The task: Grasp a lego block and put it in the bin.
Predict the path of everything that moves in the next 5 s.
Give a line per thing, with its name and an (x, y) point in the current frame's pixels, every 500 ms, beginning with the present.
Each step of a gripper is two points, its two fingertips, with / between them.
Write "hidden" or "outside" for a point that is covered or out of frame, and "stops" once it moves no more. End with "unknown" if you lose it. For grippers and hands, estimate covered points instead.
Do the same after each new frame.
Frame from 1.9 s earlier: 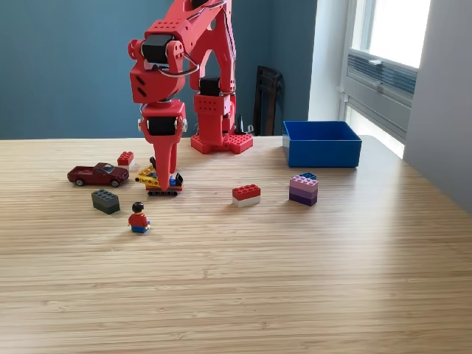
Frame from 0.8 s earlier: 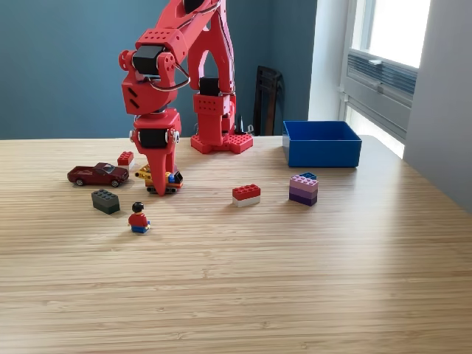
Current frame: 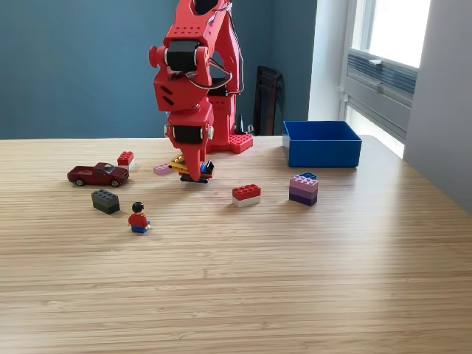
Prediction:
yellow lego excavator: (192, 169) (242, 146) (295, 119) (319, 106) (323, 122) (324, 137) (326, 140) (328, 143) stops
gripper: (203, 170)/(200, 177) (248, 151)/(248, 157) (302, 127)/(306, 130) (320, 114)/(327, 116) (323, 108)/(332, 109) (321, 110)/(348, 114) (318, 116)/(319, 117) (258, 131)/(258, 131) (236, 140)/(236, 140) (236, 144)/(236, 144) (236, 146)/(236, 146)

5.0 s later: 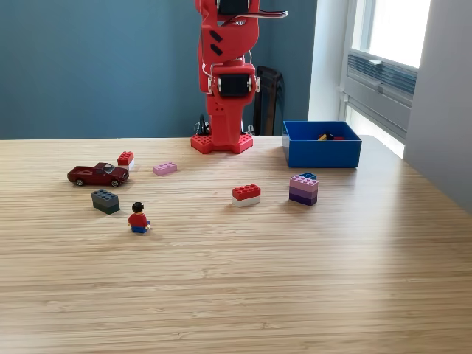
red and white lego block: (246, 195) (246, 195) (246, 195) (246, 195) (246, 195) (246, 195) (248, 193) (257, 182) (290, 157) (322, 131) (342, 112)
gripper: (236, 146)/(236, 146) (237, 148)/(237, 148) (227, 156)/(227, 156) (233, 169)/(239, 177) (238, 170)/(254, 178) (237, 193)/(251, 206) (243, 202)/(246, 205) (250, 181)/(251, 185) (282, 146)/(284, 150) (325, 130)/(329, 133) (339, 118)/(344, 120)

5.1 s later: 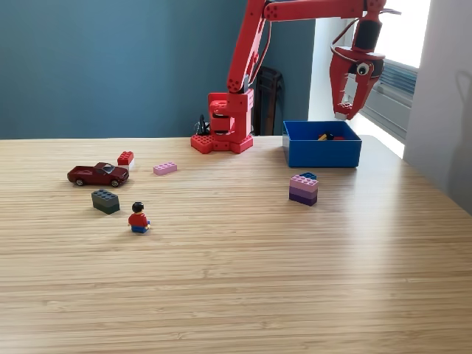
red and white lego block: (343, 111) (334, 133) (298, 145) stops
gripper: (339, 118)/(344, 119) (336, 120)/(359, 128) (343, 119)/(345, 120) (311, 132)/(311, 132) (291, 141)/(291, 141) (282, 148)/(282, 149) (234, 162)/(234, 162) (176, 162)/(176, 162) (151, 164)/(151, 164) (126, 158)/(126, 158) (112, 151)/(112, 151)

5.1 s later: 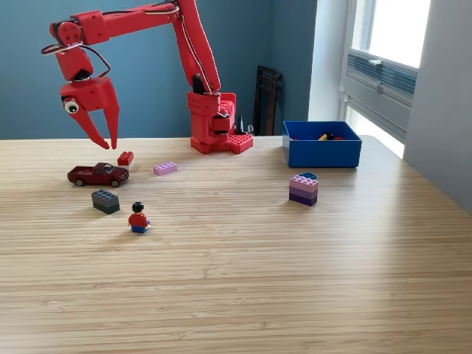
red and white lego block: (126, 161) (126, 161) (126, 161) (132, 159) (139, 157) (135, 151) (116, 136) (194, 148) (322, 131) (347, 116) (329, 122)
gripper: (113, 150)/(113, 150) (120, 153)/(109, 156) (130, 158)/(113, 164) (145, 161)/(132, 166) (151, 161)/(145, 164) (148, 160)/(142, 162) (125, 140)/(118, 142) (206, 152)/(201, 155) (332, 131)/(334, 133) (348, 116)/(353, 118) (329, 122)/(334, 124)

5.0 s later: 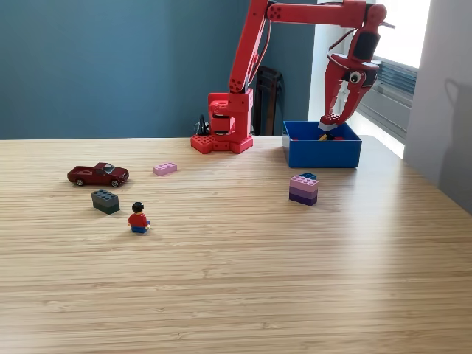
red and white lego block: (329, 122) (305, 143) stops
gripper: (329, 122)/(334, 124) (335, 119)/(356, 127) (349, 117)/(349, 117) (312, 131)/(312, 131) (301, 134)/(301, 134) (301, 134)/(301, 134) (301, 132)/(301, 132) (256, 143)/(256, 143) (187, 170)/(186, 170) (164, 181)/(146, 186) (163, 184)/(141, 189)

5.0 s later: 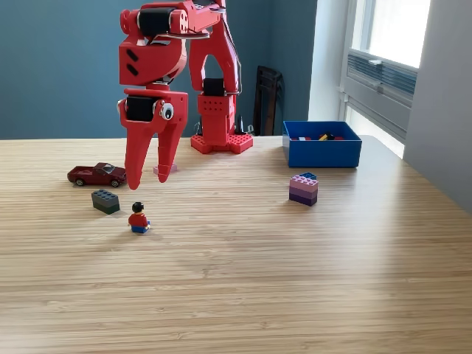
red and blue lego minifigure: (139, 218) (139, 218) (139, 218) (142, 216) (147, 212) (159, 204) (195, 183) (231, 161) (262, 146) (292, 134) (322, 123)
gripper: (163, 186)/(142, 191) (146, 205)/(122, 215) (145, 216)/(129, 224) (150, 223)/(136, 232) (151, 222)/(146, 225) (156, 212)/(151, 215) (190, 198)/(187, 202) (227, 171)/(226, 174) (275, 150)/(276, 153) (319, 140)/(322, 143) (328, 125)/(332, 128)

